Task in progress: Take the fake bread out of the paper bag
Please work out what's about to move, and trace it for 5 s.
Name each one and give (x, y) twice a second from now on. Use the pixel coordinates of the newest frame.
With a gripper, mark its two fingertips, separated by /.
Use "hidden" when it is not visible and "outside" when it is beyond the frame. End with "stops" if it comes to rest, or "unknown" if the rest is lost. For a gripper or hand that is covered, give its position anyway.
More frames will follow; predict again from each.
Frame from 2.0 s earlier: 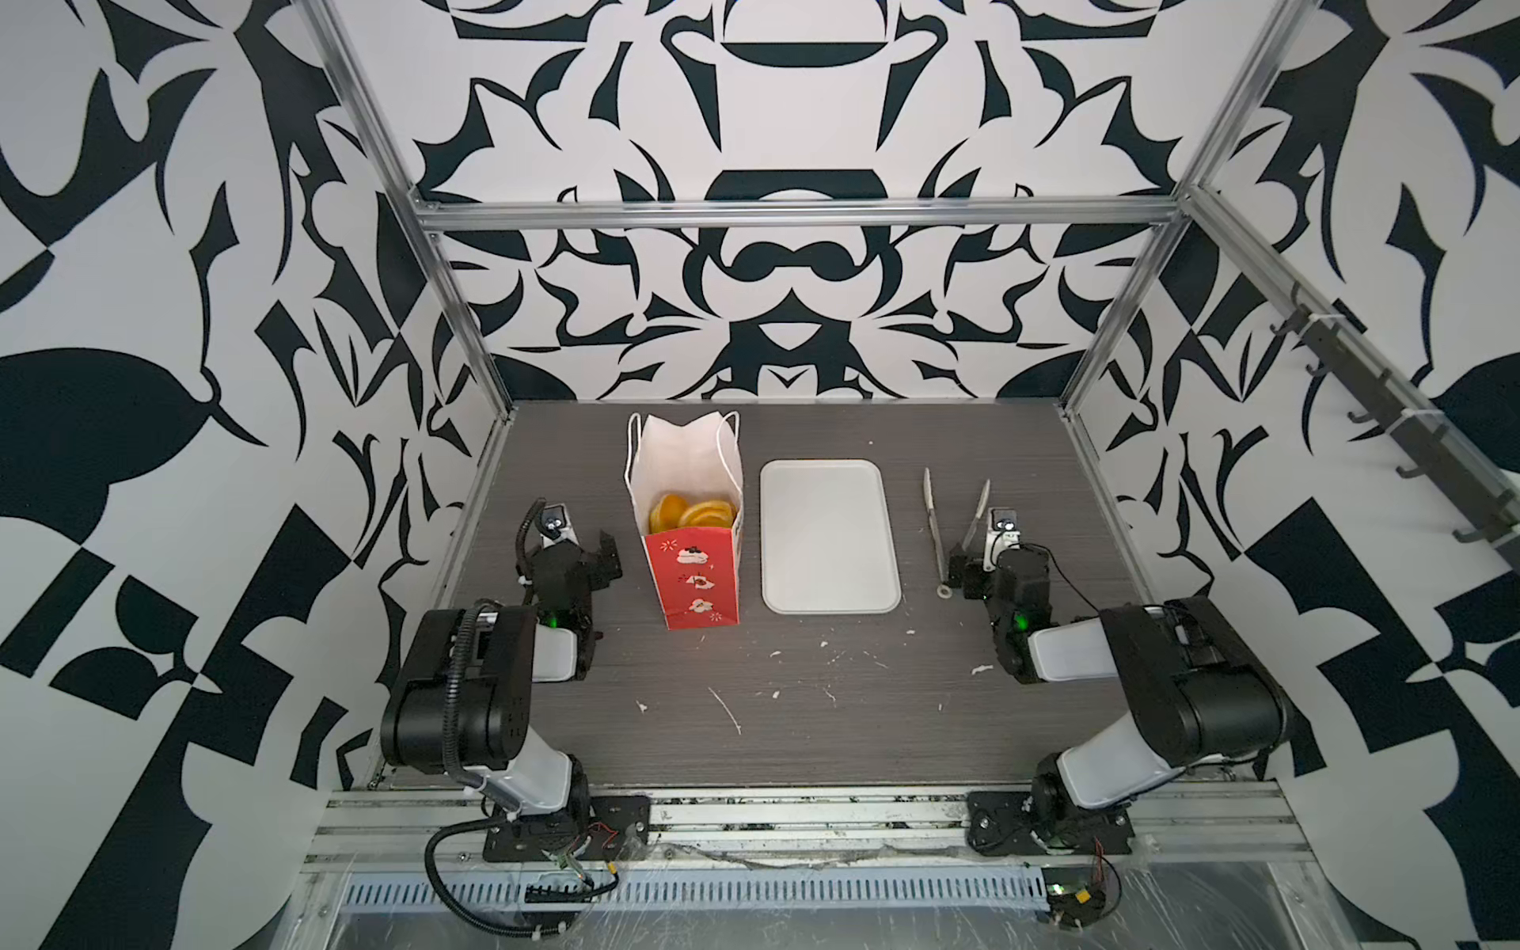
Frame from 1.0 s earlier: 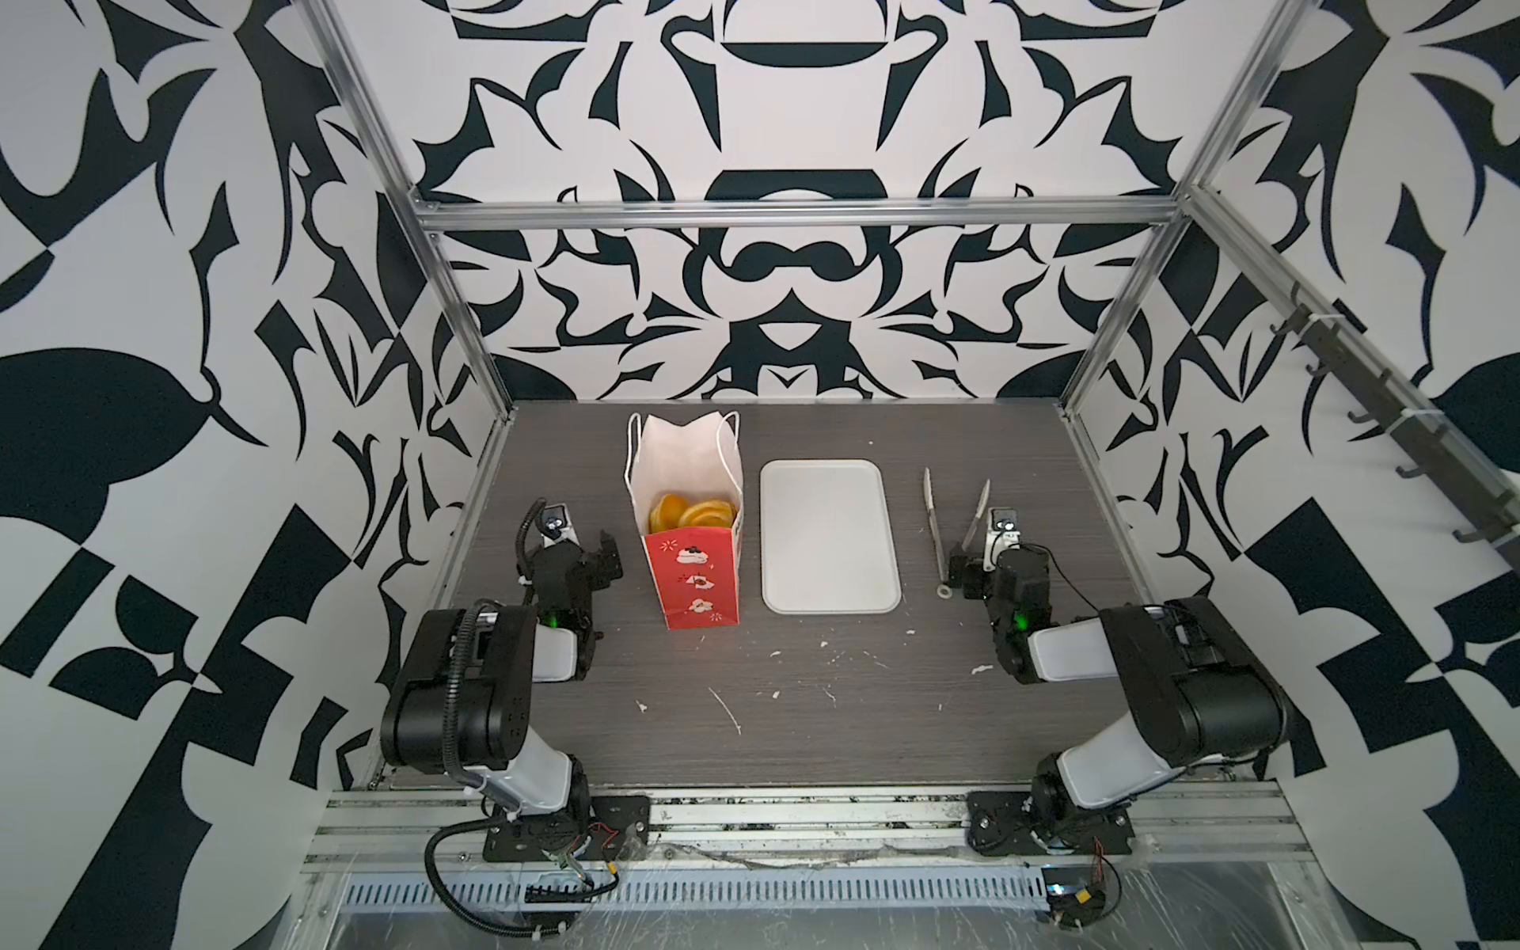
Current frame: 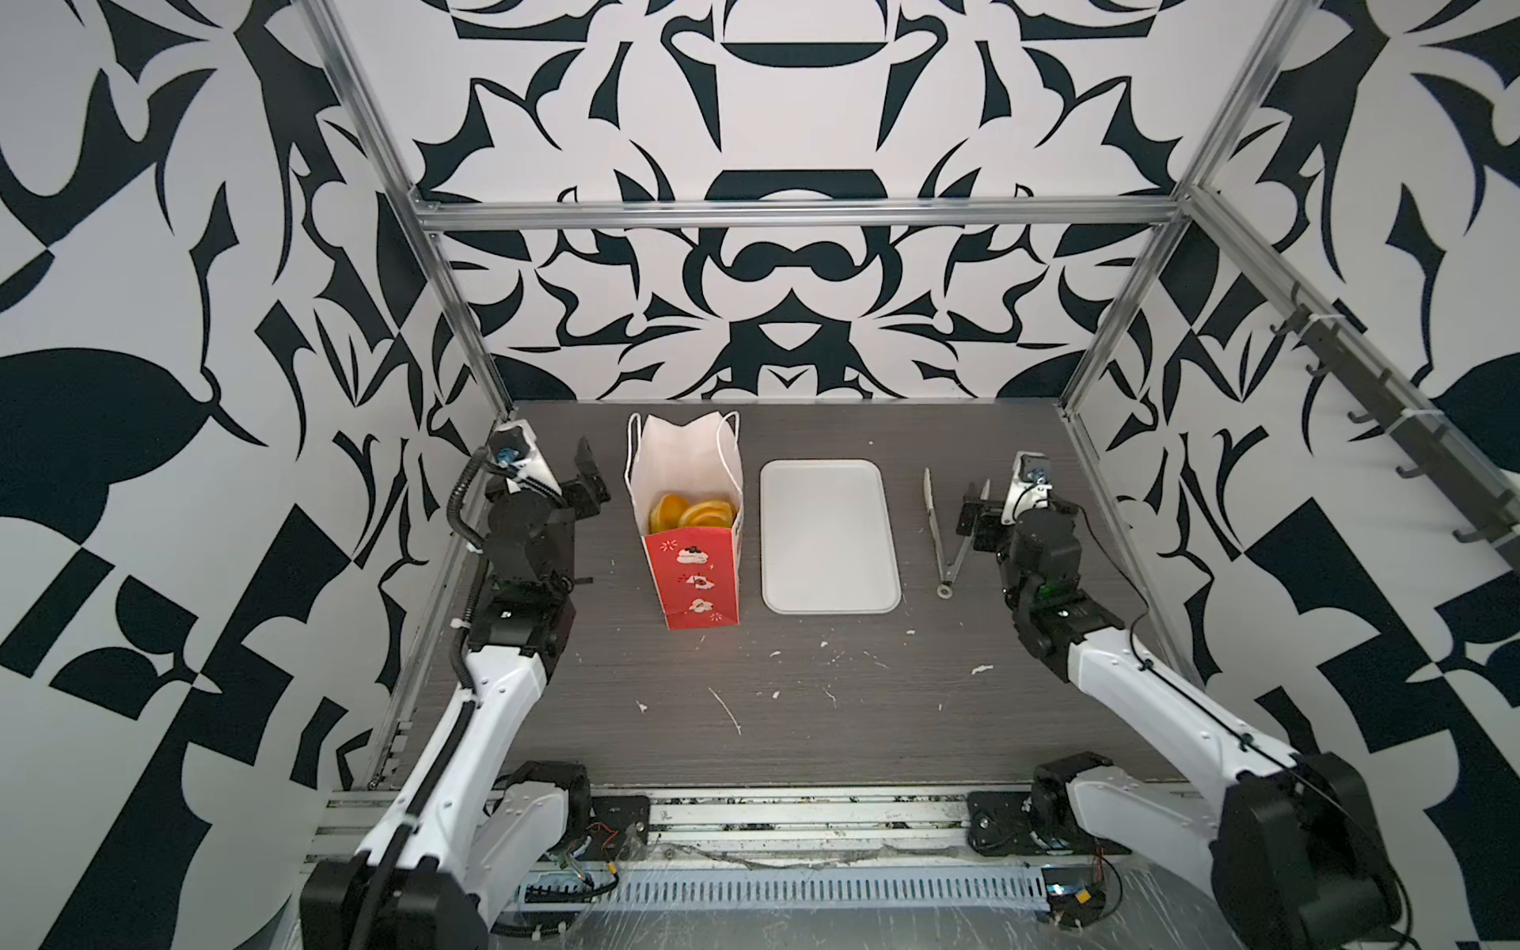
red and white paper bag: (689, 520) (689, 520) (689, 520) (689, 520) (689, 520) (687, 500) (638, 434) (664, 451) (690, 471) (684, 480) (682, 482)
long yellow croissant: (708, 515) (708, 515) (708, 515) (708, 515) (708, 515) (701, 504) (654, 435) (688, 457) (723, 484) (727, 494) (727, 501)
small round yellow bread: (667, 513) (667, 513) (667, 513) (667, 513) (667, 513) (663, 491) (616, 423) hidden hidden hidden hidden
robot's left gripper: (520, 455)/(580, 440) (576, 479)/(626, 469) (602, 503)/(645, 493) (616, 485)/(648, 478) (632, 475)/(639, 473) (634, 446)/(635, 446) (615, 362)/(617, 362) (685, 384)/(687, 385) (715, 423)/(716, 423) (724, 435)/(725, 435) (725, 440)/(726, 441)
robot's right gripper: (974, 487)/(1042, 493) (949, 540)/(1010, 542) (948, 557)/(1010, 558) (948, 566)/(1009, 567) (945, 569)/(1005, 570) (944, 571)/(1004, 571) (948, 568)/(1009, 569) (948, 572)/(1011, 575) (943, 576)/(1002, 587) (921, 550)/(976, 561) (931, 540)/(967, 548)

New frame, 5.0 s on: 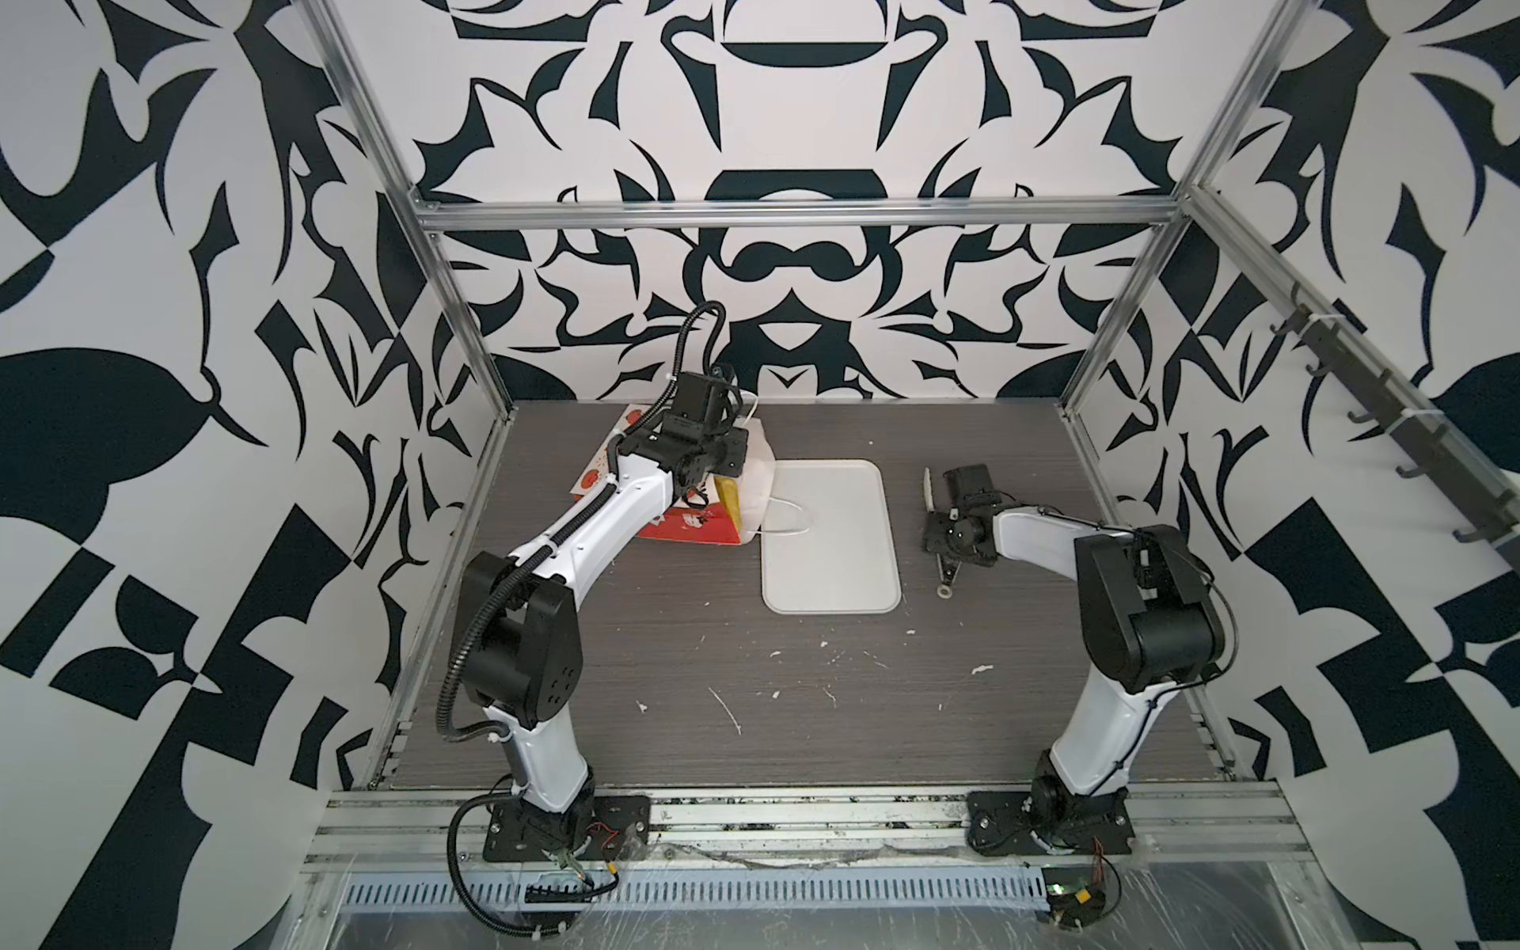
red and white paper bag: (682, 482) (682, 487) (687, 492) (695, 503) stops
metal tongs with cream tips: (950, 530) (945, 551) (848, 581) (810, 585) (794, 580) (801, 558) (797, 557) (787, 563) (782, 565) (819, 561) (910, 565)
long yellow croissant: (727, 501) (724, 513) (730, 524) (731, 534) (729, 543) (731, 550) (731, 554) (727, 556) (730, 554) (751, 540) (846, 528)
robot's left gripper: (725, 440)/(726, 441) (724, 451)/(726, 451) (729, 456)/(730, 456) (732, 480)/(733, 481) (736, 482)/(738, 482) (738, 484)/(739, 484) (739, 485)/(740, 485) (739, 485)/(740, 486) (740, 485)/(741, 486) (739, 481)/(740, 481) (732, 476)/(733, 477)
robot's right gripper: (931, 540)/(967, 548) (935, 564)/(945, 565) (838, 592)/(845, 587) (807, 602)/(816, 597) (792, 596)/(807, 587) (797, 575)/(816, 569) (794, 572)/(817, 567) (790, 581)/(813, 578) (779, 579)/(796, 578) (813, 571)/(825, 569) (904, 575)/(918, 572)

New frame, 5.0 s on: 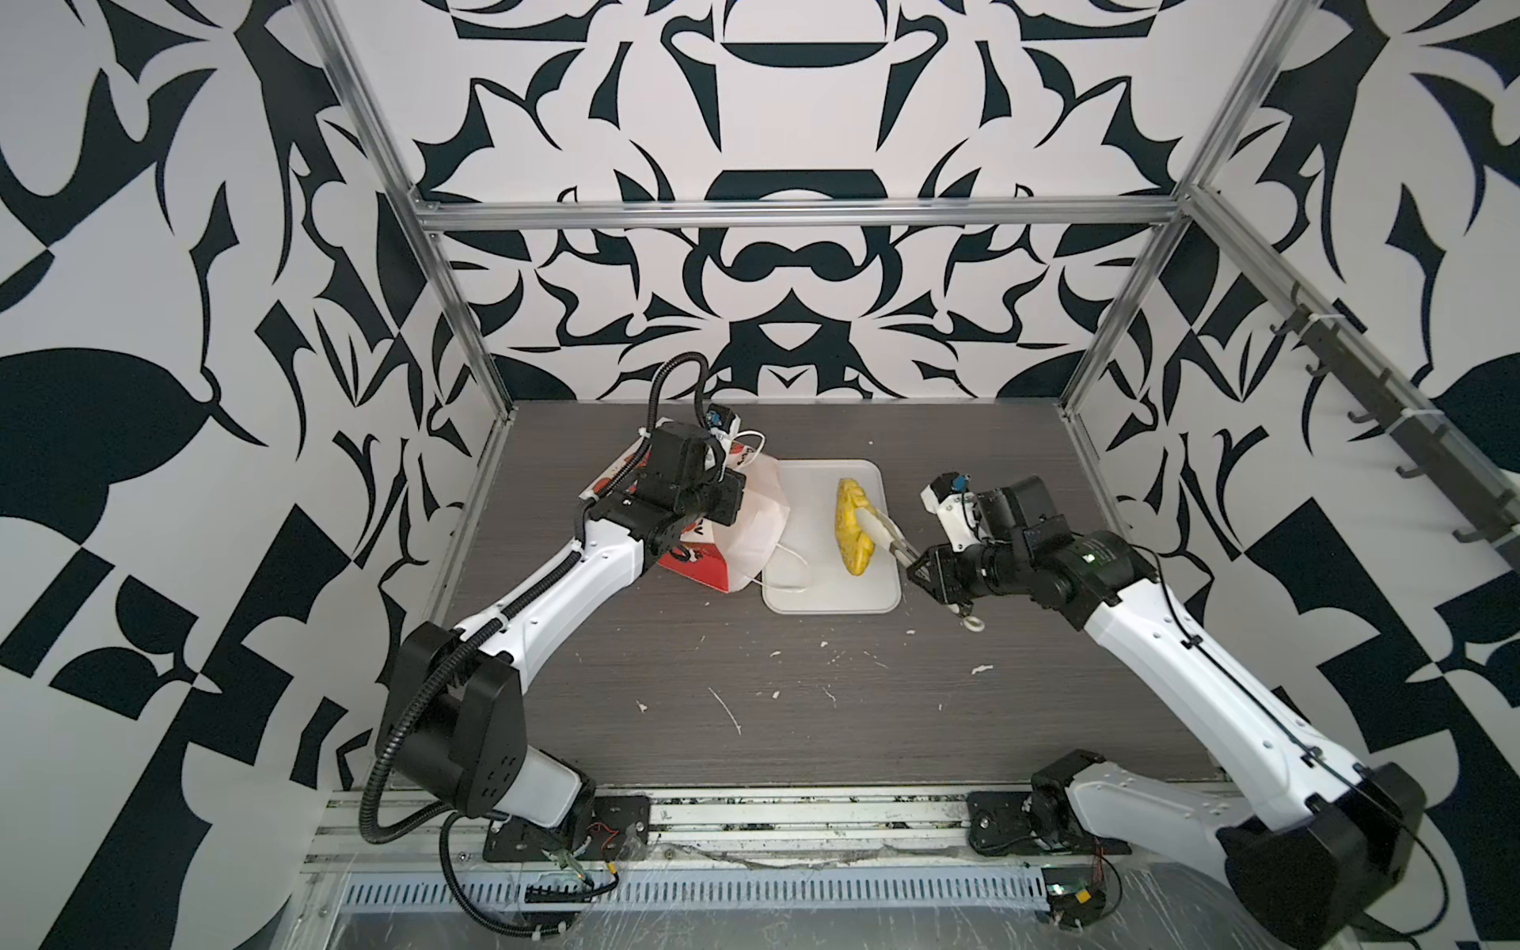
metal tongs with cream tips: (917, 565) (914, 520) (907, 513) (884, 524) (870, 534) (864, 541) (869, 538) (851, 546) (806, 580) (781, 545) (770, 532)
long yellow croissant: (853, 527) (879, 503) (876, 501) (860, 503) stops
robot's right gripper: (908, 574)/(921, 571) (911, 536)/(925, 532) (906, 531)/(919, 526) (877, 537)/(900, 527) (864, 538)/(886, 531) (854, 564)/(872, 560) (869, 554)/(886, 552) (850, 545)/(865, 540) (800, 596)/(817, 587) (768, 554)/(790, 545) (759, 545)/(783, 536)

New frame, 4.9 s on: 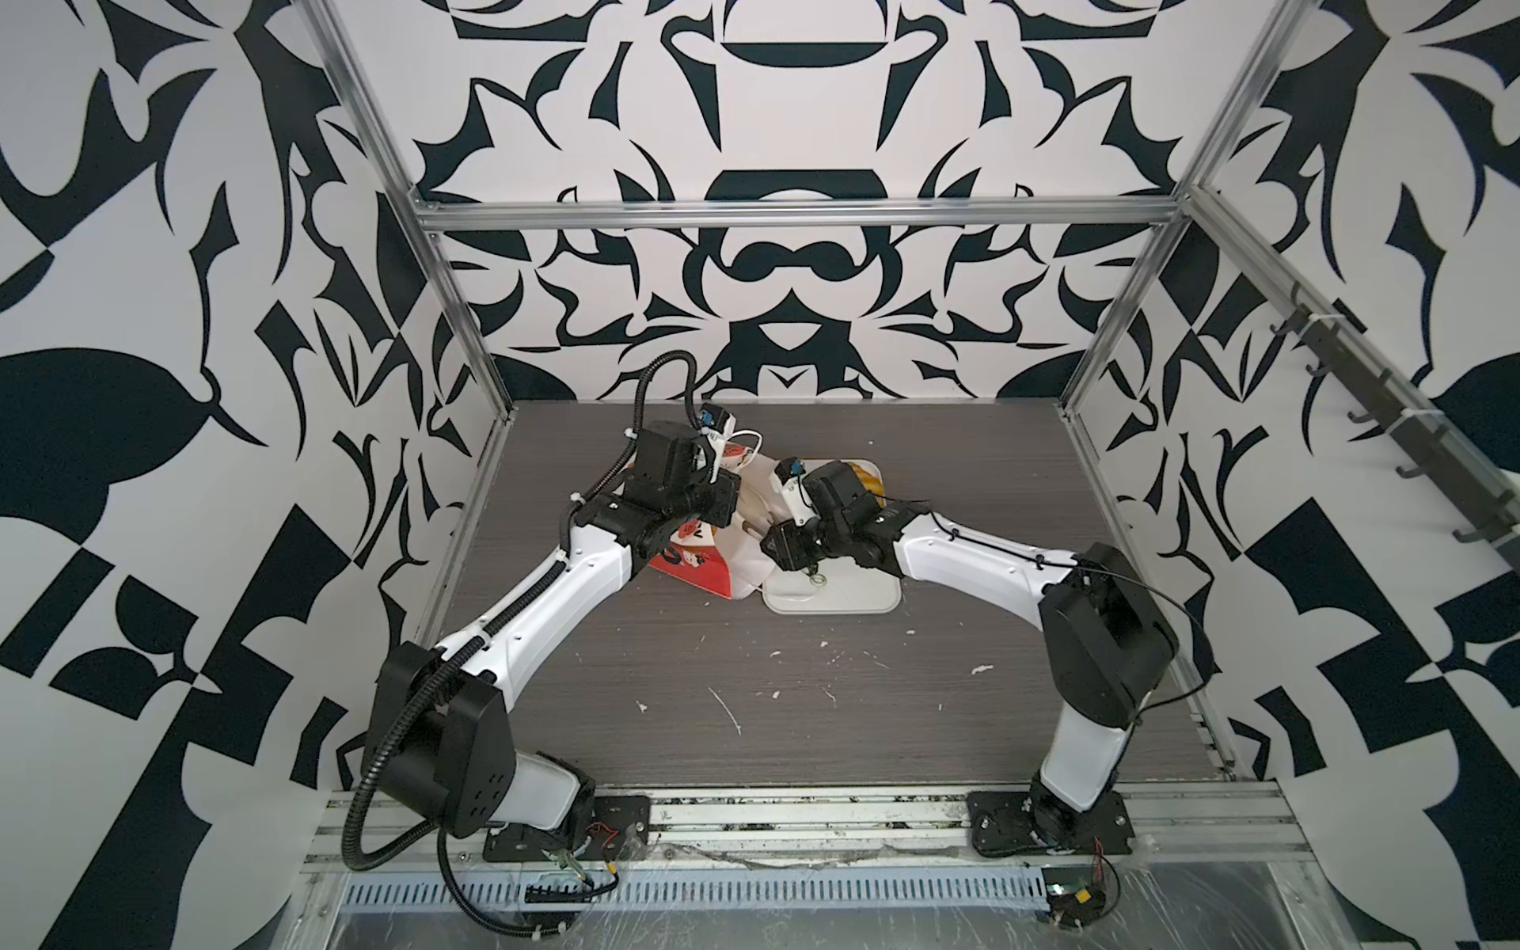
metal tongs with cream tips: (772, 532) (762, 530) (787, 539) (830, 571) (882, 608) (911, 620) (911, 620) (908, 617) (911, 615) (920, 611) (927, 608)
small round yellow bread: hidden hidden (743, 493) (773, 513) (825, 546) (864, 568) (866, 572) (866, 570) stops
robot's right gripper: (761, 547)/(785, 538) (755, 543)/(775, 536) (776, 546)/(792, 541) (826, 581)/(840, 575) (880, 623)/(896, 618) (909, 632)/(925, 632) (903, 627)/(917, 629) (902, 627)/(919, 630) (906, 625)/(926, 629) (913, 622)/(934, 627) (923, 622)/(945, 627)

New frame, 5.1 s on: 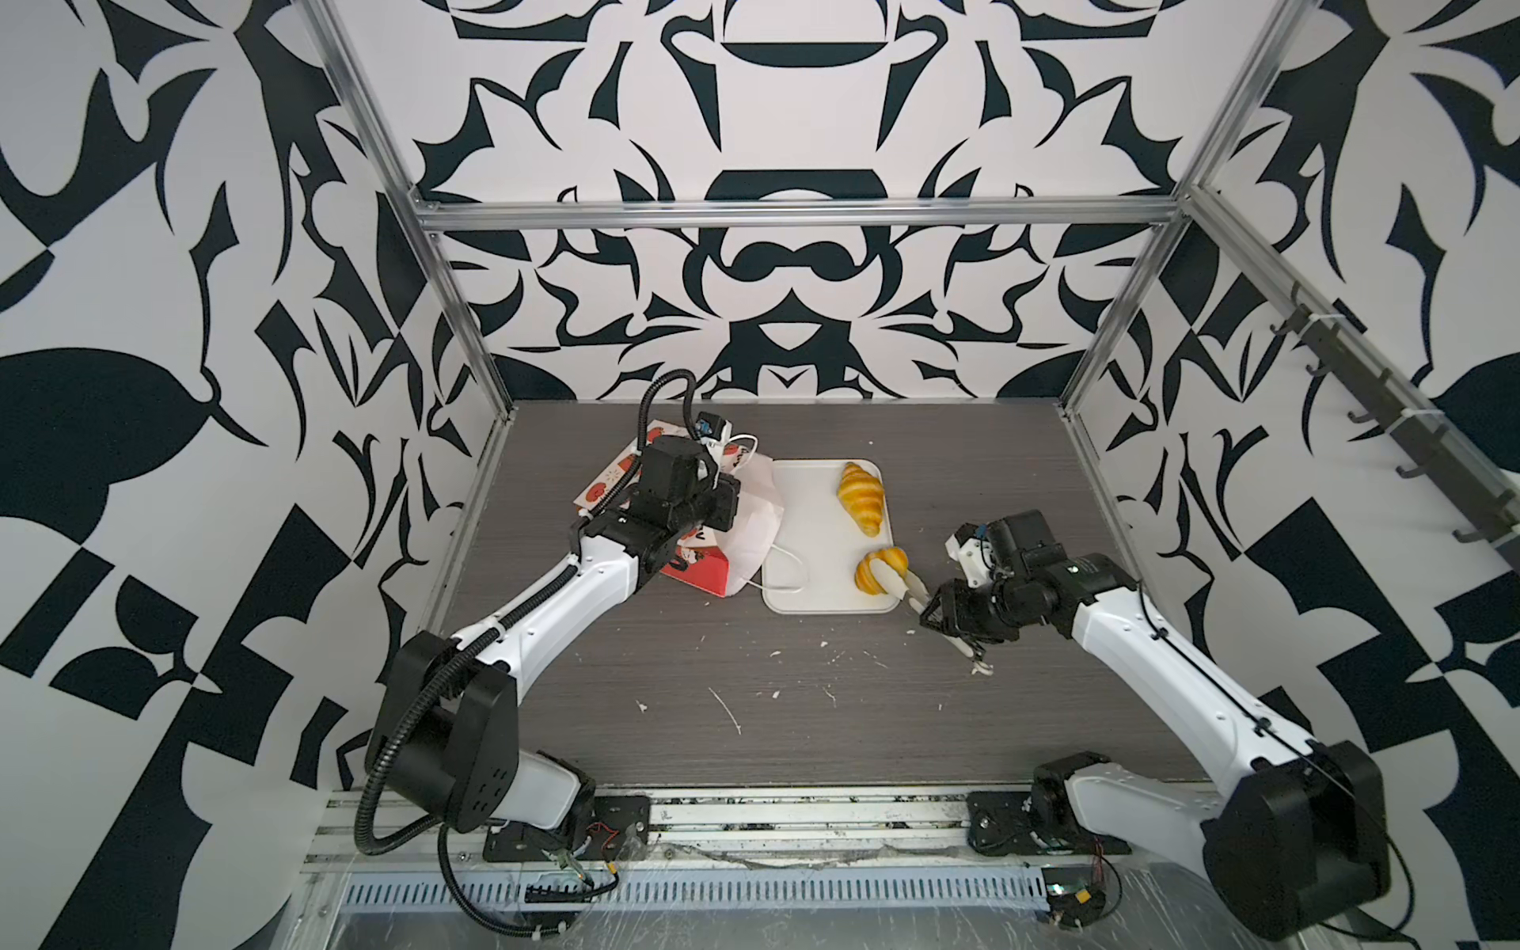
metal tongs with cream tips: (929, 608) (914, 587) (908, 591) (928, 593) (920, 572) (823, 584) (776, 572) (754, 570) (749, 552) stops
robot's right gripper: (923, 620)/(945, 625) (913, 598)/(932, 602) (903, 603)/(923, 608) (922, 605)/(948, 610) (919, 587)/(942, 589) (818, 596)/(837, 590) (761, 586)/(780, 582) (751, 583)/(774, 570) (746, 568)/(770, 555) (735, 562)/(756, 550) (740, 563)/(753, 556)

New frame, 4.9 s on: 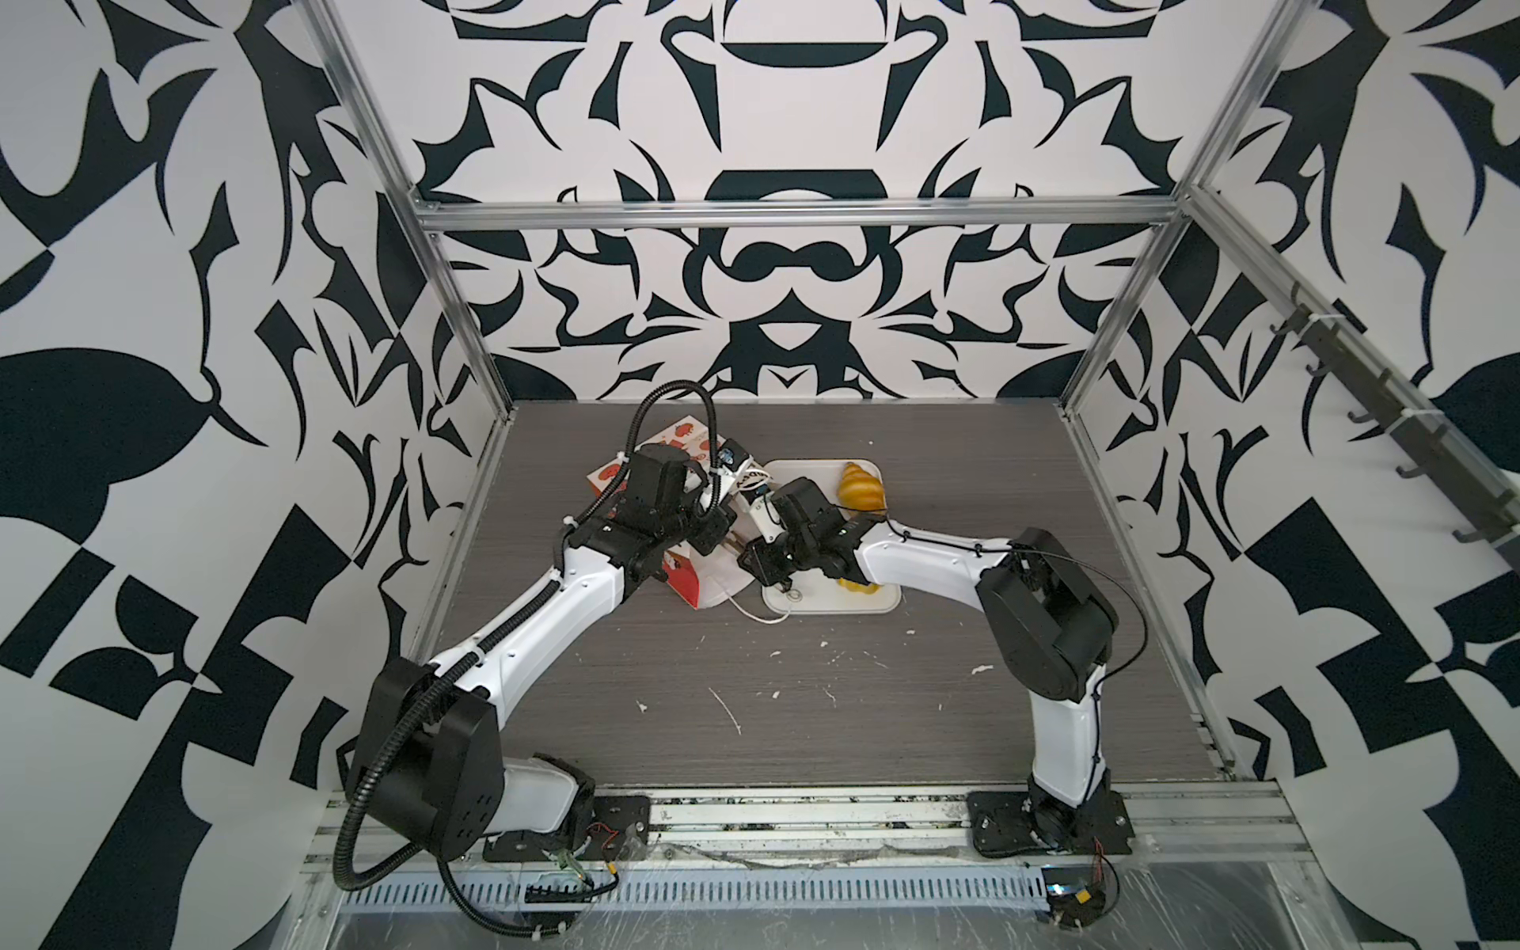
metal tongs with cream tips: (741, 544) (761, 547) (789, 564) (794, 584) (793, 576) (793, 571) (791, 572) (791, 584) (788, 586) (786, 587) (781, 598)
robot's right gripper: (739, 563)/(752, 555) (754, 559)/(765, 553) (791, 579)/(802, 573) (798, 603)/(815, 595) (796, 592)/(816, 582) (795, 585)/(817, 574) (793, 585)/(815, 572) (786, 605)/(808, 588) (785, 602)/(807, 582) (781, 603)/(803, 582) (778, 617)/(798, 595)

